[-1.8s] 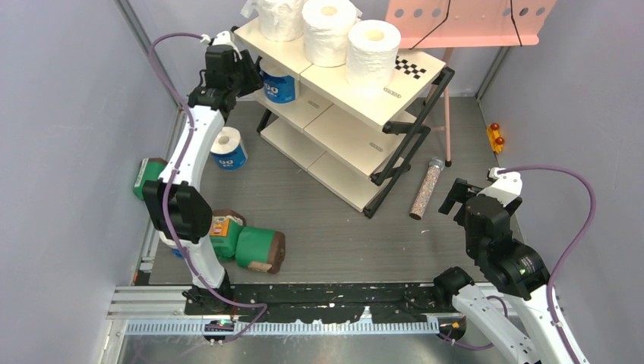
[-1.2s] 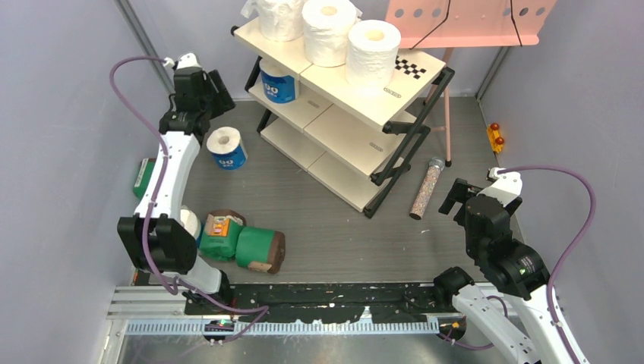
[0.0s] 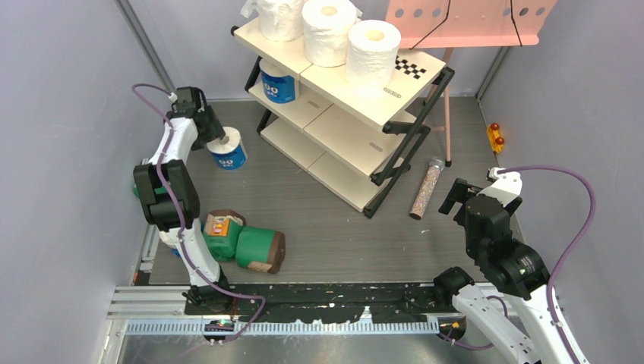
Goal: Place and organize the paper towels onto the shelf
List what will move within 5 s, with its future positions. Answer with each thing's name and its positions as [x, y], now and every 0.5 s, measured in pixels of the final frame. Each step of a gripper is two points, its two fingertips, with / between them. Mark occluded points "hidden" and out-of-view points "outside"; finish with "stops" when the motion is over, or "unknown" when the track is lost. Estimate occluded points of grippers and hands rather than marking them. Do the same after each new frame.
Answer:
blue-wrapped paper roll: [228, 149] [228, 150] [228, 150] [237, 142] [270, 134] [292, 125] [303, 116] [306, 112] [308, 114] stops
robot's left gripper: [204, 146]/[220, 138] [208, 150]/[223, 143] [212, 155]/[222, 150] [213, 141]/[225, 136] [246, 138]/[259, 135] [268, 121]/[281, 119] [281, 116]/[294, 113] [285, 111]/[298, 108] [285, 107]/[302, 103] [289, 102]/[302, 97] [293, 99]/[304, 92]

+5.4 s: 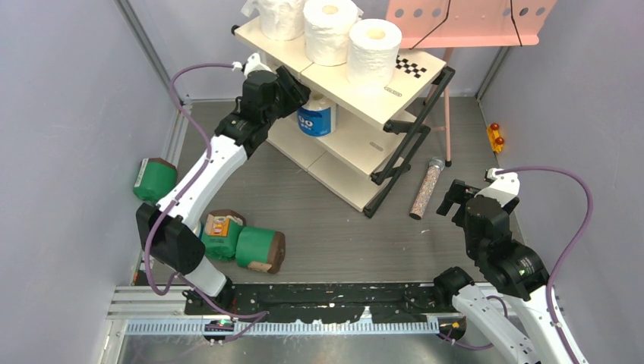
blue-wrapped paper roll: [183, 233] [183, 233] [183, 233] [183, 233] [183, 233] [183, 233] [183, 233] [183, 233] [184, 233] [192, 224] [214, 204]
green-wrapped roll with orange label: [222, 234] [222, 234] [222, 234] [222, 234] [222, 234] [222, 234] [222, 234] [222, 234] [222, 234] [226, 233] [238, 229]
robot's left gripper: [295, 99]/[309, 90] [281, 106]/[300, 95] [290, 126]/[301, 120] [302, 122]/[313, 117] [287, 121]/[306, 114] [219, 160]/[243, 148] [178, 206]/[204, 190] [147, 232]/[165, 210] [147, 251]/[160, 230] [169, 230]/[171, 227] [203, 199]/[203, 198]
robot's right gripper: [448, 194]/[482, 204] [448, 194]/[482, 204] [448, 194]/[482, 204] [448, 194]/[482, 204] [448, 194]/[482, 204] [446, 193]/[480, 203] [440, 194]/[475, 202] [428, 194]/[462, 199] stops

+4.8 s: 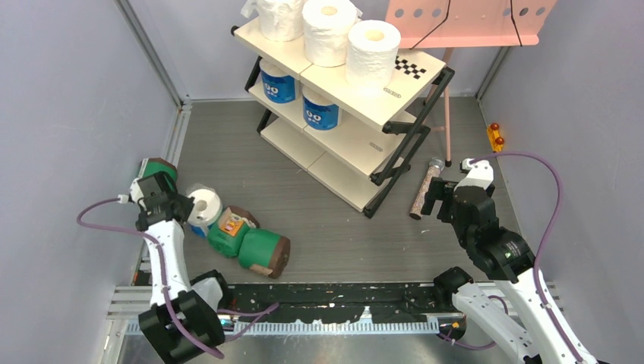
blue-wrapped paper roll: [204, 210] [222, 198] [230, 192] [230, 192] [231, 192] [235, 192] [242, 192] [256, 188] [267, 185] stops
green-wrapped roll with orange label: [231, 231] [241, 229] [243, 228] stops
robot's left gripper: [190, 208]/[190, 207] [216, 179]/[221, 173] [179, 171]/[195, 162] [198, 183]/[217, 176] [209, 188]/[227, 181] [215, 188]/[233, 181] [223, 193]/[232, 184] [251, 195]/[257, 181] [228, 182]/[244, 167] [237, 186]/[260, 180] [244, 183]/[265, 177]

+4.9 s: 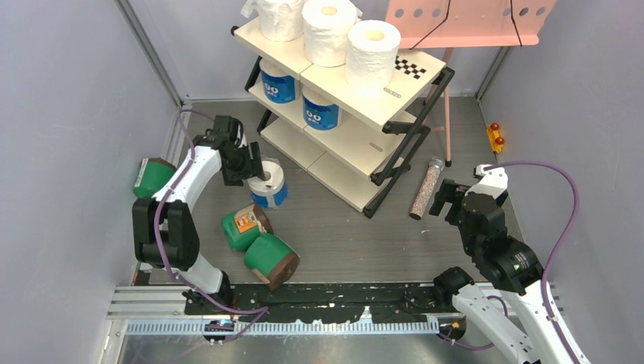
blue-wrapped paper roll: [268, 184] [272, 182] [276, 179] [281, 176] [311, 164] [331, 147] [352, 135] [360, 136] [367, 137] [374, 139] [374, 139]
robot's left gripper: [244, 184]/[264, 179] [244, 183]/[264, 177] [251, 180]/[261, 177] [258, 176]/[269, 172] [282, 165]/[294, 161] [307, 151]/[318, 147] [325, 140]/[336, 134] [336, 140]/[347, 134] [337, 132]/[354, 123] [312, 141]/[334, 131] [233, 206]/[261, 192]

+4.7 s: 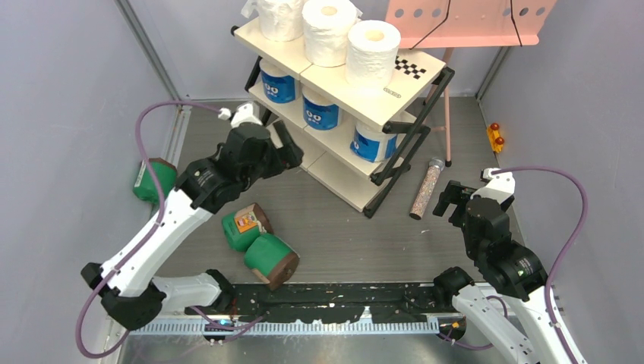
green-wrapped roll with orange label: [247, 227] [250, 225] [253, 223] [262, 216] [273, 209] [280, 204] [280, 204] [272, 202] [253, 198] [235, 193] [226, 191]
robot's left gripper: [273, 161]/[301, 150] [217, 228]/[240, 209] [229, 238]/[243, 215] [245, 220]/[252, 204] [258, 195]/[267, 189] [271, 192]/[292, 192] [255, 204]/[285, 196] [253, 210]/[284, 206] [209, 207]/[237, 193] [190, 215]/[212, 190] [209, 208]/[219, 186]

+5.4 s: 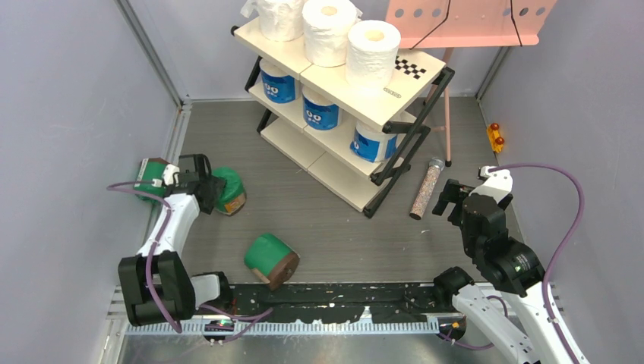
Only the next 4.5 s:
green-wrapped roll with orange label: [226, 191] [246, 153] [266, 133] [277, 132] [277, 132] [277, 132] [277, 131] [285, 126] stops
robot's left gripper: [213, 203]/[220, 188] [225, 163]/[231, 154] [257, 131]/[264, 125] [258, 127]/[271, 119] [258, 133]/[274, 120] [252, 138]/[265, 123] [248, 147]/[256, 136] [260, 137]/[268, 126] [262, 140]/[275, 124] [241, 167]/[266, 155]

